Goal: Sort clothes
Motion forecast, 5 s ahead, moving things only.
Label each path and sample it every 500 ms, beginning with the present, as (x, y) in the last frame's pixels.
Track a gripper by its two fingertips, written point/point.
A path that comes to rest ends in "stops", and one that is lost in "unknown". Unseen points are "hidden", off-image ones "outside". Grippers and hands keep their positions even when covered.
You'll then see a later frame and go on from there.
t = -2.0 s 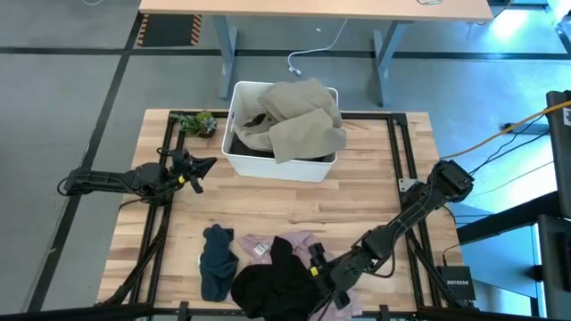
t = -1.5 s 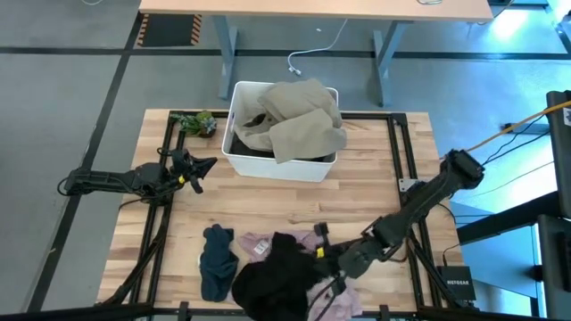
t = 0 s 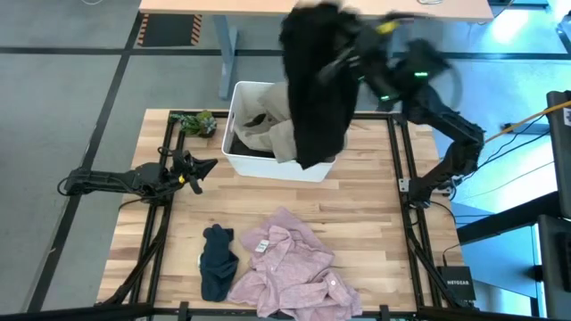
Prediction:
black garment: (319, 82) (303, 115) (293, 136) stops
pink shirt: (294, 271) (294, 271) (294, 271) (294, 271) (294, 271) (294, 271) (294, 265) (294, 254) (295, 243) (295, 235) (295, 235)
right gripper: (332, 30)/(330, 34) (300, 95)/(299, 99) (281, 133)/(281, 137) (282, 131)/(282, 135) (277, 130)/(277, 149) (280, 205)/(287, 229) (284, 250)/(295, 273) (285, 243)/(294, 264) (286, 236)/(294, 256) (284, 227)/(291, 247) (282, 227)/(289, 246)

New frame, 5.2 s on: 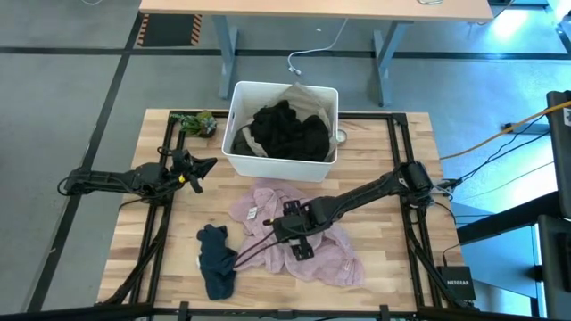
pink shirt: (295, 235) (295, 235) (294, 234) (293, 234) (302, 238) (264, 178) (278, 62) (284, 99) (284, 115) stops
right gripper: (282, 226)/(289, 246) (282, 226)/(289, 246) (277, 227)/(285, 245) (277, 233)/(278, 236) (281, 234)/(282, 237) (273, 176)/(273, 179) (302, 52)/(300, 55) (294, 85)/(290, 94) (289, 113)/(286, 133) (264, 188)/(267, 211) (232, 242)/(239, 263)

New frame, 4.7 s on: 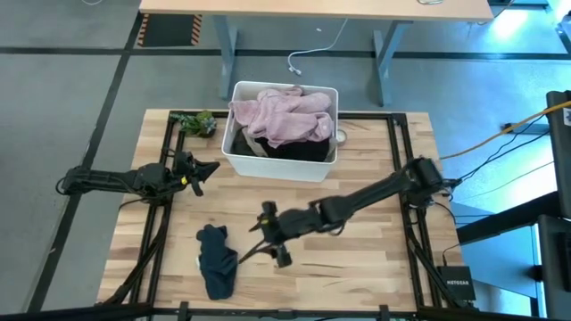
dark teal garment: (217, 261) (217, 261) (226, 230) (235, 198) (248, 151) (273, 119) (278, 117) stops
left gripper: (219, 162)/(220, 164) (220, 163)/(221, 165) (221, 163)/(222, 165) (221, 164)/(222, 166) (221, 164)/(222, 166) (222, 164)/(222, 166) (222, 164)/(222, 166) (223, 170)/(223, 172) (223, 179)/(223, 180) stops
right gripper: (250, 230)/(256, 251) (219, 251)/(228, 271) (228, 220)/(233, 235) (236, 190)/(239, 198) (253, 143)/(253, 147) (278, 102)/(275, 113) (298, 84)/(291, 103) (317, 113)/(312, 132) (335, 153)/(334, 169) (347, 161)/(345, 175) (352, 170)/(351, 183)

